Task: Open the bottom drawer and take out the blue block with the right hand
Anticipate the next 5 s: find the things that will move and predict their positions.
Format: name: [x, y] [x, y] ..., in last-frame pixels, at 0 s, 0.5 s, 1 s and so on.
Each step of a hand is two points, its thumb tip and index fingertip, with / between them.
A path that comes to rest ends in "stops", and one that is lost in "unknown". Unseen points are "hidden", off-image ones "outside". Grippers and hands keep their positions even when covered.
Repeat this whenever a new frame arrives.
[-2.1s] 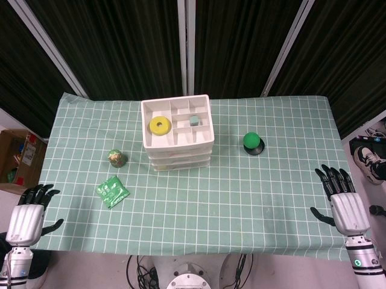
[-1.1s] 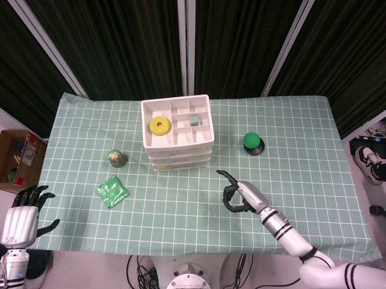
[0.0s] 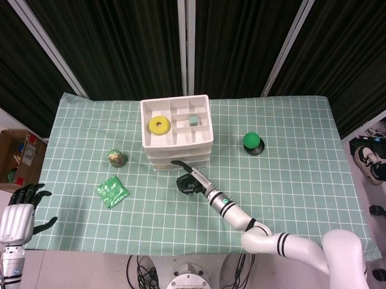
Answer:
white plastic drawer cabinet: [177, 132] [177, 132] [177, 132] [177, 132] [177, 132] [177, 132] [177, 131] [176, 126] stops
grey-green cube: [194, 121] [193, 122] [193, 122] [193, 122] [193, 122] [193, 122] [193, 120] [192, 115] stops
white die: hidden hidden hidden hidden hidden hidden hidden hidden hidden [179, 155] [183, 166]
right robot hand: [179, 184]/[171, 162] [179, 184]/[170, 168] [181, 190]/[170, 177] [189, 191]/[178, 171] [201, 181]/[191, 159] [203, 180]/[193, 157] [201, 178]/[191, 157] [200, 173]/[191, 151] [202, 169]/[193, 148] [205, 173]/[196, 153] [211, 181]/[202, 166]

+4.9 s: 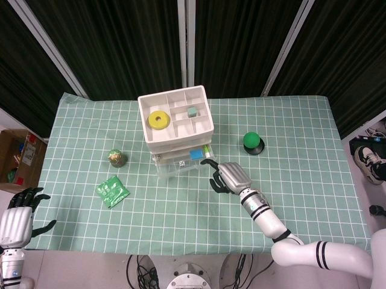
clear plastic drawer: [183, 159] [187, 170] stops
blue block: [196, 154] [200, 167] [200, 167] [200, 166] [200, 166] [200, 166] [200, 166] [197, 163] [199, 167] [221, 184] [212, 202]
white die: [182, 163] [186, 176] stops
green and white tube: [206, 149] [210, 161] [209, 159] hidden hidden hidden hidden hidden hidden [209, 159] [209, 159]
right robot hand: [210, 179]/[201, 163] [215, 189]/[206, 177] [214, 189]/[204, 168] [206, 179]/[196, 158] [199, 172]/[191, 154] [200, 172]/[192, 157] [199, 172]/[194, 160] [198, 169]/[193, 158] [200, 173]/[195, 161] [222, 190]/[216, 179] [216, 206]/[207, 193]

